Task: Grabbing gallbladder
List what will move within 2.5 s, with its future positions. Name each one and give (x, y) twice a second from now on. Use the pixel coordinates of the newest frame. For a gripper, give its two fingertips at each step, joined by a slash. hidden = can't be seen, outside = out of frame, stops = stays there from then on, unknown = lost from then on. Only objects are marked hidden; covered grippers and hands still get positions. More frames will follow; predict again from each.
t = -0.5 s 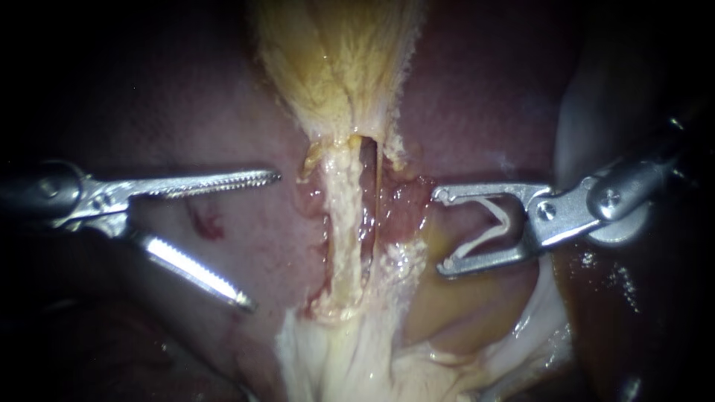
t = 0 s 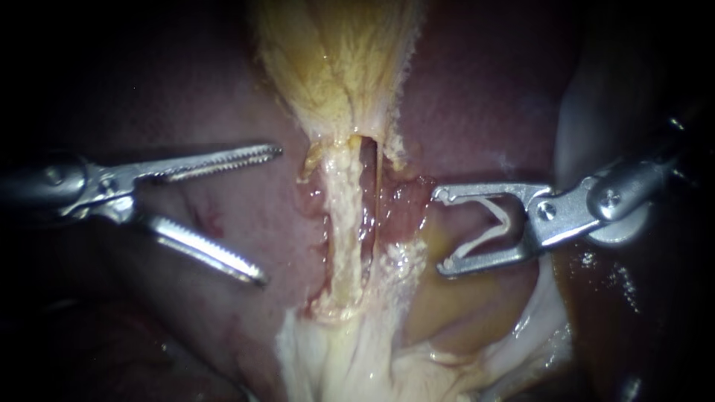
left gripper: (281, 150)/(266, 280) (296, 113)/(305, 222) (320, 124)/(334, 197) (326, 145)/(328, 164) (294, 130)/(294, 150) (275, 122)/(274, 142)

